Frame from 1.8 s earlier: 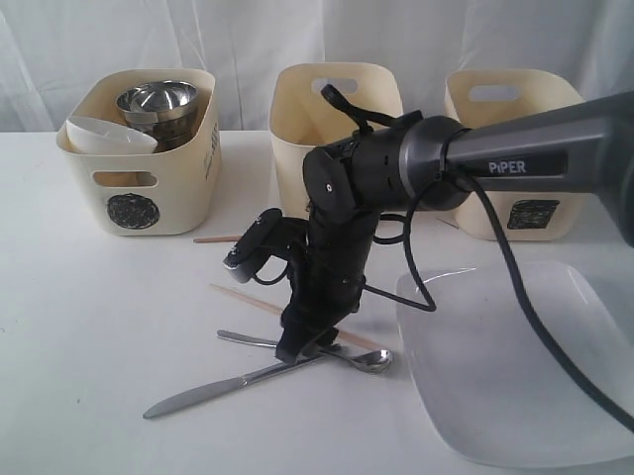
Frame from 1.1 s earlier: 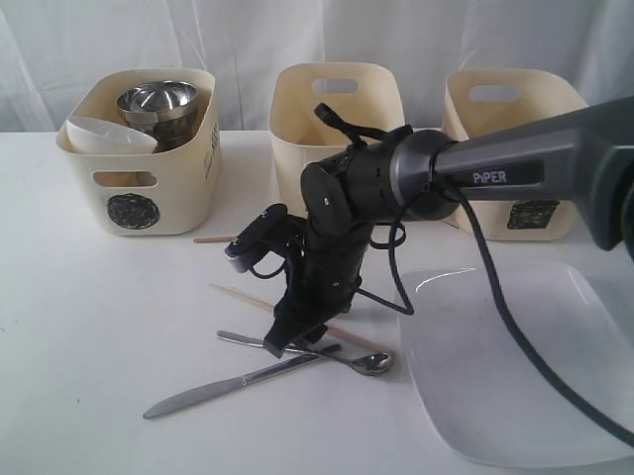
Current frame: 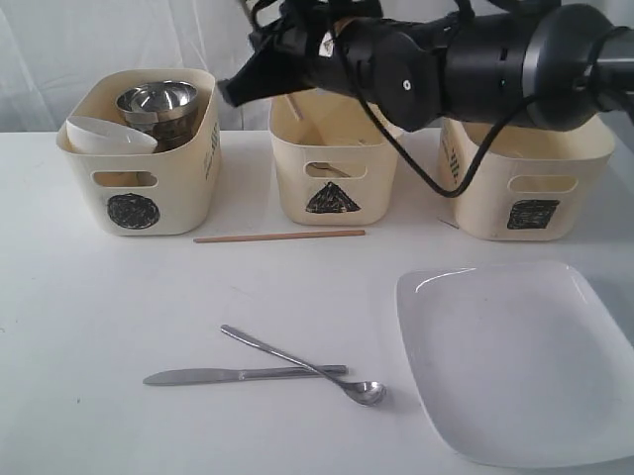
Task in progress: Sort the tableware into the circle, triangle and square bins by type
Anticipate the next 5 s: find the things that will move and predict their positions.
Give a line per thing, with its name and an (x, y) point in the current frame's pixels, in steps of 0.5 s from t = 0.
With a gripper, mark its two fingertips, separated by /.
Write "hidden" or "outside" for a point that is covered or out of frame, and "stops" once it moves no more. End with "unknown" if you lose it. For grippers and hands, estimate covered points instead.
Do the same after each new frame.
wooden chopstick: (262, 46) (339, 71) (321, 150) (321, 150) (321, 150) hidden hidden hidden (321, 150) stops
wooden chopstick: (279, 237) (279, 237) (279, 237) (279, 237) (279, 237) (279, 237) (279, 237) (274, 246) (268, 255) stops
robot's right gripper: (261, 43)/(267, 39) (335, 75)/(342, 73) (322, 52)/(353, 45) (285, 250)/(290, 228) (237, 243)/(268, 215) (225, 212)/(266, 209) (228, 214)/(266, 214) (232, 231)/(270, 230) (216, 250)/(253, 238) (261, 270)/(281, 236) (287, 281)/(310, 253)

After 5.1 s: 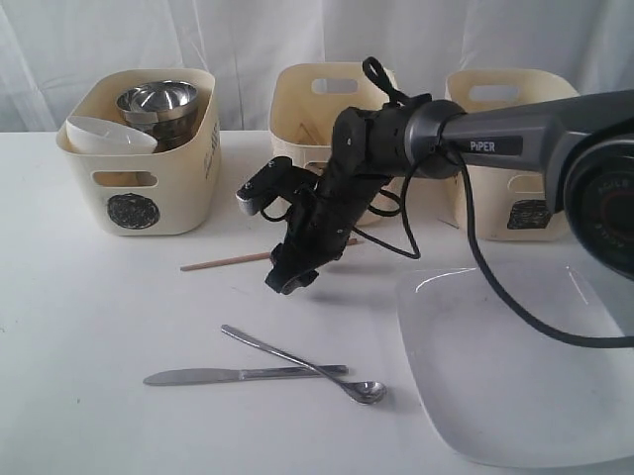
wooden chopstick: (268, 255) (268, 255) (270, 260) (272, 235) (273, 167) (275, 98) (301, 61) (334, 122) (331, 148) hidden hidden
robot's right gripper: (282, 290)/(306, 263) (252, 245)/(275, 222) (261, 266)/(279, 241) (266, 275)/(277, 259) (258, 263)/(260, 260) (238, 83)/(242, 79) (280, 34)/(284, 32) (307, 69)/(325, 58) (306, 99)/(307, 98) (277, 279)/(278, 278) (308, 397)/(326, 359)

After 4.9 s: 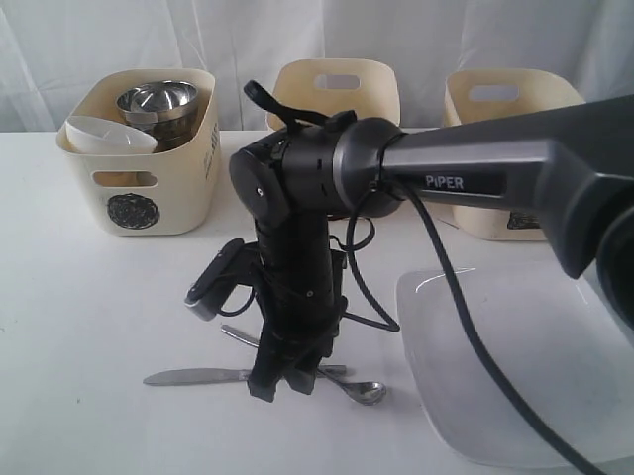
steel table knife: (245, 375) (246, 374) (249, 359) (253, 347) (257, 352) (261, 316) (282, 202) (302, 118) (318, 88) (327, 80) (316, 79)
long steel spoon: (307, 365) (305, 367) (303, 364) (303, 361) (309, 364) (314, 327) (331, 217) (342, 147) (356, 142) (485, 322) (542, 365)
robot's right gripper: (305, 392)/(324, 354) (298, 393)/(313, 361) (307, 389)/(312, 378) (299, 365)/(304, 354) (292, 363)/(297, 352) (314, 360)/(317, 348) (331, 222)/(336, 214) (349, 165)/(356, 158) (352, 135)/(361, 132) (348, 137)/(356, 134) (333, 70)/(342, 68)

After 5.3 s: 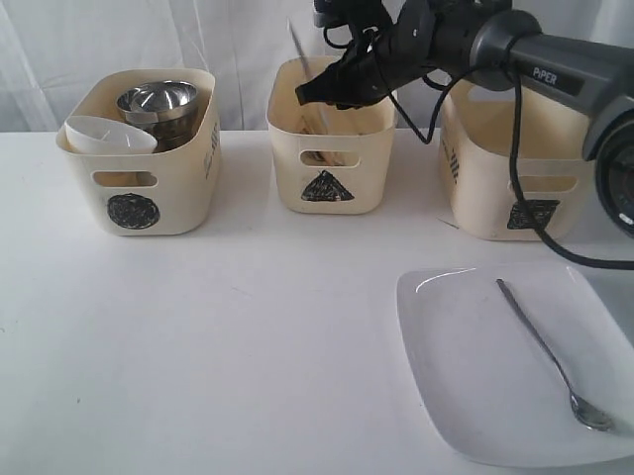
long steel spoon: (554, 358) (554, 358) (554, 358) (554, 358) (554, 358) (554, 358) (551, 358) (547, 356) (542, 355) (473, 198) (399, 87)
robot's right gripper: (328, 98)/(345, 93) (337, 108)/(355, 102) (467, 138)/(467, 138) (524, 341)/(540, 336) (524, 376)/(560, 366) (535, 360)/(572, 354) (536, 349)/(573, 344) (532, 364)/(564, 359) (534, 359)/(540, 358) (429, 83)/(435, 85) (395, 60)/(400, 61)

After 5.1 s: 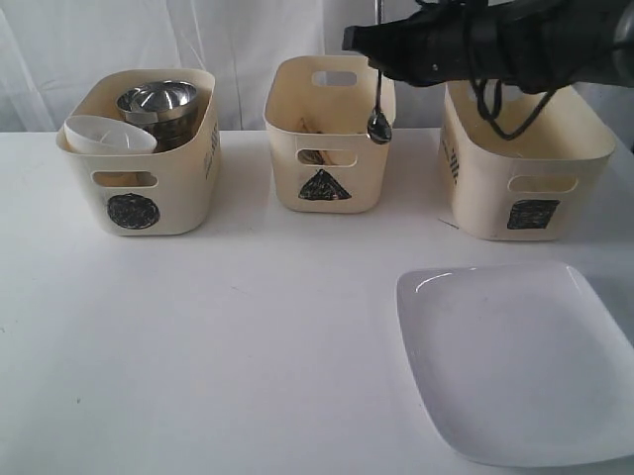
long steel spoon: (379, 57) (362, 55) (371, 61) hidden hidden hidden hidden hidden hidden hidden hidden
robot's right gripper: (371, 59)/(375, 60) (375, 43)/(379, 44) (361, 56)/(382, 59) outside (580, 207)/(580, 207) (595, 408)/(632, 398) (556, 281)/(606, 297) outside outside (613, 443)/outside (613, 435)/outside

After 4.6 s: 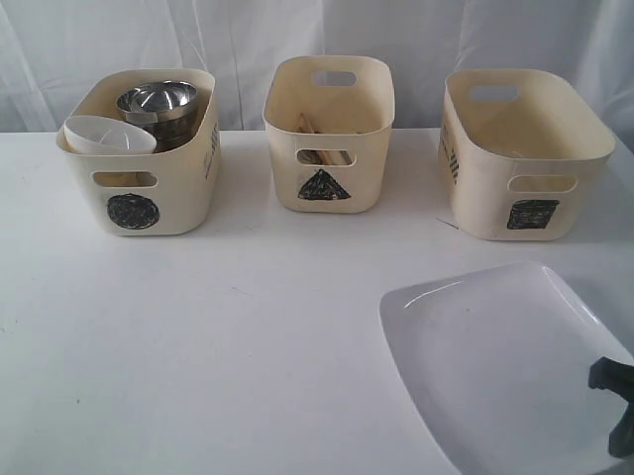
white square plate: (516, 373) (513, 366) (512, 363) (505, 361) (455, 359) (418, 368) (406, 380) (406, 387) (405, 392) (380, 394) (348, 405)
robot's right gripper: (612, 448)/outside (615, 424)/outside (627, 385)/outside (618, 390)/outside (566, 361)/(575, 366) (552, 339)/(557, 341) (538, 360)/(543, 362) (530, 373)/(536, 375) (535, 371)/(556, 375) (490, 389)/(515, 393) (462, 405)/(470, 406)

